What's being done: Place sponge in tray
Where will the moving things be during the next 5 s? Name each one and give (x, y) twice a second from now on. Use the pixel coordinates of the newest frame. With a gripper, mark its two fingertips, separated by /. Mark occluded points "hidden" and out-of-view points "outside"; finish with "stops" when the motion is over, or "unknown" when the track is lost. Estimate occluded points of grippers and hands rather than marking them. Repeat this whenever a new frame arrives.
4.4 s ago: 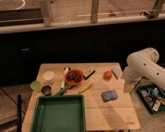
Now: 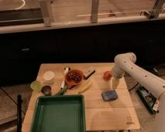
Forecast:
blue sponge: (110, 96) (110, 96) (110, 96) (109, 95) (108, 94) (107, 93) (106, 92) (105, 91) (104, 90) (103, 89) (102, 88)
robot's right gripper: (113, 88)/(110, 74) (114, 88)/(111, 74) (116, 86)/(112, 71) (115, 91)/(109, 77) (114, 97)/(107, 82) (113, 100)/(106, 86) (112, 99)/(106, 87) (110, 97)/(106, 88) (110, 90)/(110, 89) (109, 87)/(109, 86) (106, 85)/(106, 84)

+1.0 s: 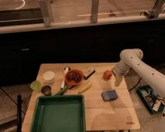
blue sponge: (110, 96) (109, 95) (108, 94) (107, 93) (106, 92) (105, 91) (104, 90) (103, 89) (102, 88) (101, 87) (98, 88)
robot's right gripper: (116, 86)/(112, 71) (115, 91)/(109, 77) (114, 97)/(107, 82) (113, 100)/(106, 86) (112, 99)/(106, 87) (110, 97)/(106, 88) (110, 90)/(110, 89) (109, 87)/(109, 86) (106, 85)/(106, 84) (103, 85)/(102, 84) (99, 86)/(98, 85)

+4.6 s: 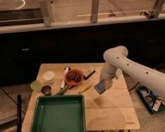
blue sponge: (101, 87) (97, 88) (94, 89) (91, 91) (87, 92) (84, 93) (81, 95) (78, 96) (74, 97) (71, 99) (68, 100)
robot's right gripper: (102, 85)/(102, 84) (99, 86)/(98, 85) (93, 88)/(92, 87) (88, 90)/(87, 90) (82, 93)/(81, 92) (77, 95)/(76, 94) (73, 96)/(72, 96) (71, 97)/(69, 97) (70, 97)/(68, 97) (68, 98)/(66, 97) (67, 98)/(64, 98)

